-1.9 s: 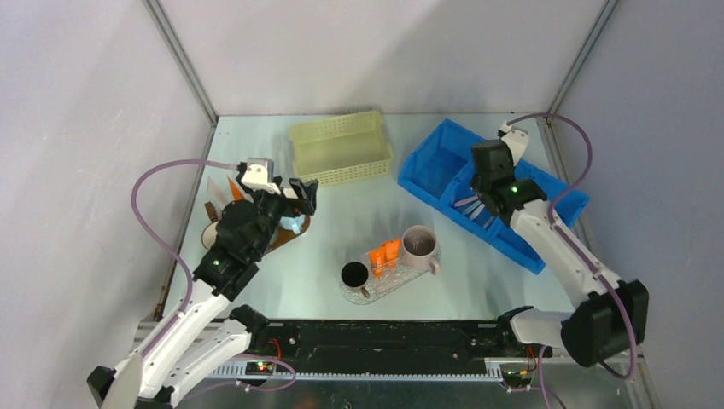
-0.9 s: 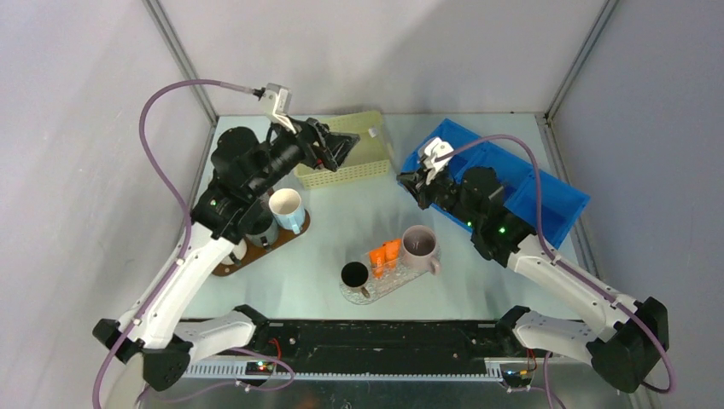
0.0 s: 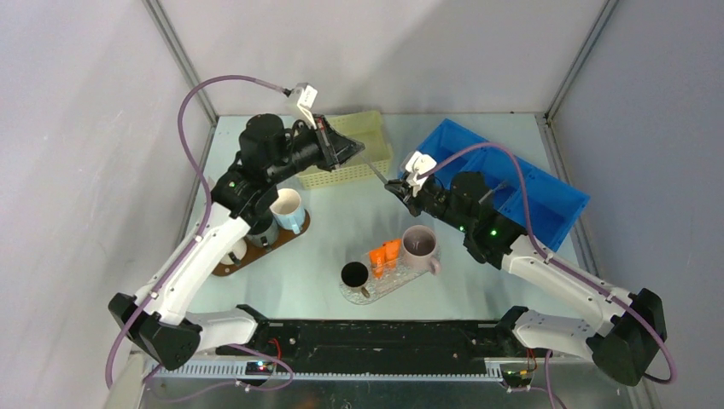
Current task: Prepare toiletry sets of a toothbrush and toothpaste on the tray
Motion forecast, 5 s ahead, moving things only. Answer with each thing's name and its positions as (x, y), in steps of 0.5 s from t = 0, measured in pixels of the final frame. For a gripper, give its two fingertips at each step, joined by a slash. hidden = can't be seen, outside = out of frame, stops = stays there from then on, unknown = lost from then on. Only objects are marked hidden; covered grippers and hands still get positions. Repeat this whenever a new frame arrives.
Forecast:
gray toothbrush: (373, 168) (337, 167) (249, 183) (214, 221) (210, 227) (207, 233) (205, 237) (204, 240) (204, 241) (204, 241) hidden
robot's left gripper: (362, 144)/(362, 144) (319, 145)/(319, 145) (234, 169)/(234, 169) (186, 209)/(186, 209) (186, 215)/(186, 215) (196, 226)/(196, 226) (187, 249)/(204, 224) (165, 238)/(191, 208) (185, 199)/(218, 179) (230, 170)/(266, 163) (262, 166)/(297, 169)
robot's right gripper: (387, 183)/(387, 183) (379, 195)/(401, 166) (399, 191)/(427, 167) (407, 196)/(438, 174) (405, 205)/(436, 180) (405, 212)/(436, 185) (404, 213)/(435, 185) (414, 199)/(448, 179) (450, 169)/(485, 170) (470, 171)/(495, 184) (472, 188)/(484, 198)

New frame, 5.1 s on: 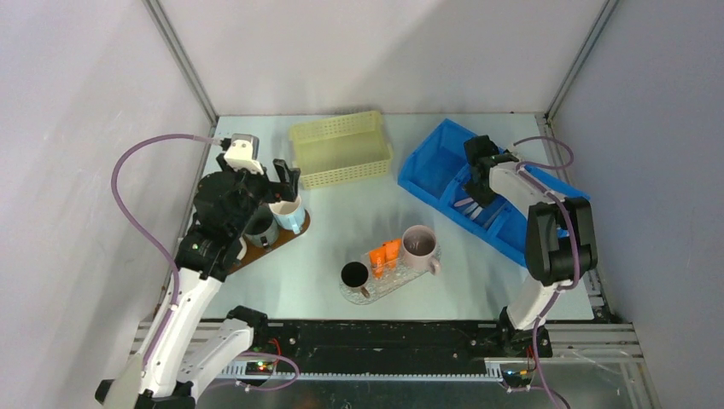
pink toothbrush: (474, 198) (474, 198) (474, 198) (474, 198) (474, 198) (475, 194) (479, 184) (476, 189) (471, 197) (484, 202) (485, 203)
robot's left gripper: (263, 164)/(298, 169) (267, 164)/(302, 169) (268, 164)/(302, 169) (269, 164)/(303, 169) (268, 164)/(303, 170) (266, 164)/(301, 169) (265, 165)/(300, 170) (269, 168)/(303, 171) (281, 164)/(314, 168) (296, 161)/(328, 167) (284, 166)/(317, 171)
robot's right gripper: (474, 195)/(482, 203) (475, 205)/(479, 209) (475, 204)/(479, 209) (473, 192)/(478, 198) (467, 199)/(471, 204) (468, 198)/(469, 199) (473, 184)/(474, 185) (478, 181)/(479, 181) (481, 176)/(481, 176) (480, 184)/(487, 190) (476, 182)/(487, 188)

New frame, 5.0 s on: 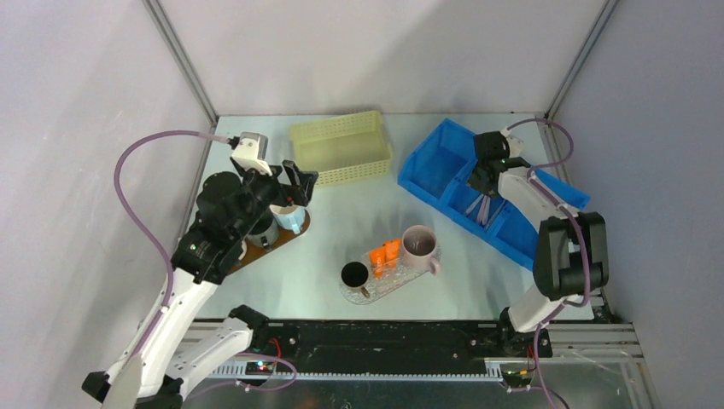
pink toothbrush: (485, 203) (485, 203) (485, 203) (485, 203) (484, 202) (486, 199) (481, 181) (449, 150) (409, 164) (393, 175) (388, 174)
robot's left gripper: (283, 167)/(316, 172) (278, 170)/(313, 177) (277, 170)/(312, 178) (276, 171)/(310, 178) (275, 172)/(310, 179) (276, 172)/(310, 179) (284, 168)/(317, 176) (313, 157)/(342, 168) (351, 142)/(372, 158) (384, 148)/(396, 159) (393, 154)/(393, 154)
robot's right gripper: (477, 185)/(488, 191) (480, 202)/(489, 206) (482, 207)/(486, 209) (480, 208)/(484, 210) (479, 208)/(482, 209) (486, 198)/(489, 199) (485, 182)/(488, 183) (446, 165)/(449, 164) (405, 186)/(407, 184) (396, 194)/(397, 191) (394, 196)/(398, 189)

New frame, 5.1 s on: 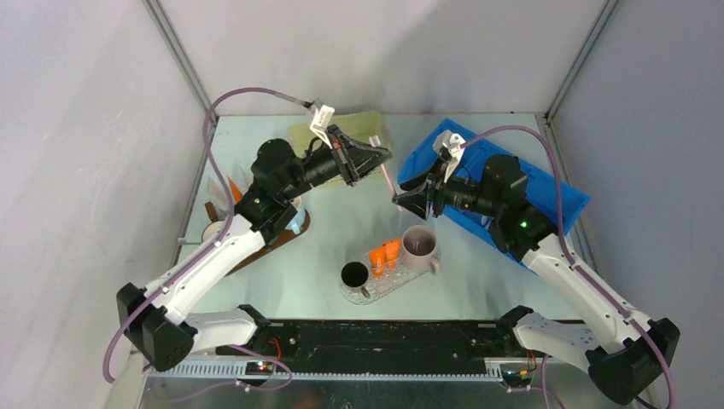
pink toothbrush: (387, 174) (330, 175) (263, 187) (237, 218) (239, 220) (240, 222) stops
robot's left gripper: (390, 152)/(390, 152) (335, 150)/(335, 150) (246, 172)/(246, 172) (214, 209)/(214, 209) (218, 212)/(218, 212) (232, 208)/(232, 208) (225, 223)/(239, 202) (204, 222)/(223, 194) (179, 205)/(209, 179) (213, 182)/(249, 169) (233, 181)/(268, 174)
robot's right gripper: (393, 197)/(399, 186) (401, 190)/(422, 168) (410, 183)/(436, 165) (411, 181)/(437, 165) (410, 182)/(437, 165) (412, 181)/(439, 163) (413, 181)/(441, 163) (419, 177)/(449, 161) (455, 164)/(486, 168) (476, 169)/(501, 183) (475, 179)/(489, 191)

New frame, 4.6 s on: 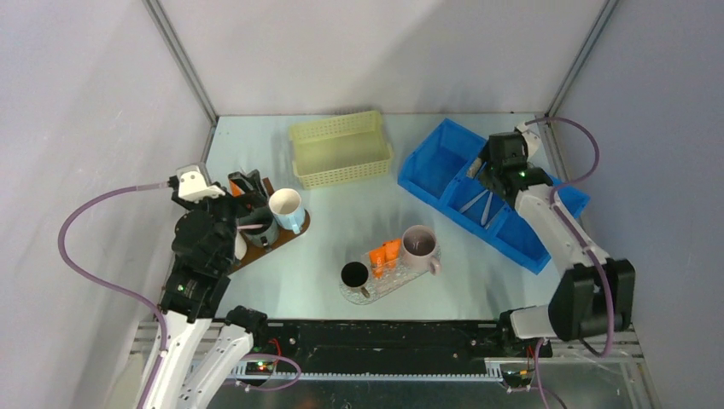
pale blue toothbrush: (476, 199) (476, 199) (476, 199) (478, 199) (482, 188) (466, 161) (432, 152) (394, 177) (386, 188) (367, 186) (336, 174)
robot's left gripper: (220, 181)/(256, 170) (234, 182)/(269, 175) (235, 185)/(271, 179) (237, 185)/(272, 179) (241, 181)/(276, 176) (252, 167)/(287, 167) (292, 149)/(321, 167) (349, 152)/(361, 184) (381, 163)/(383, 188) (385, 179)/(385, 179) (340, 163)/(340, 163)
robot's right gripper: (475, 171)/(498, 185) (474, 181)/(487, 192) (473, 198)/(481, 206) (478, 202)/(478, 202) (487, 186)/(487, 186) (473, 163)/(474, 164) (432, 157)/(432, 157) (397, 185)/(397, 185) (387, 199)/(387, 199) (386, 206)/(387, 194) (387, 196)/(402, 160)

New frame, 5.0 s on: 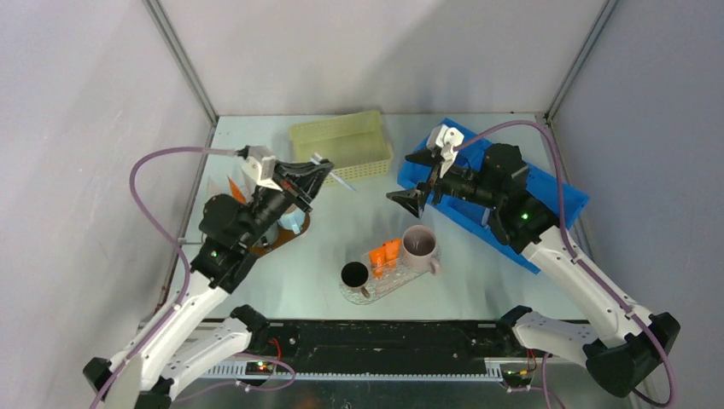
pale blue toothbrush: (333, 173) (267, 181) (268, 193) (269, 200) (269, 205) stops
robot's left gripper: (332, 162)/(332, 162) (257, 172)/(257, 172) (255, 185)/(255, 185) (263, 189)/(263, 189) (265, 197)/(272, 192) (241, 207)/(264, 187) (216, 188)/(250, 171) (220, 181)/(258, 171) (226, 177)/(264, 169) (231, 180)/(270, 175) (230, 181)/(268, 176)
robot's right gripper: (388, 192)/(405, 157) (404, 172)/(430, 145) (416, 168)/(446, 143) (420, 166)/(450, 143) (421, 165)/(451, 142) (438, 150)/(473, 138) (462, 154)/(494, 161) (473, 169)/(496, 184) (480, 182)/(494, 193) (489, 192)/(504, 200) (502, 187)/(518, 193)

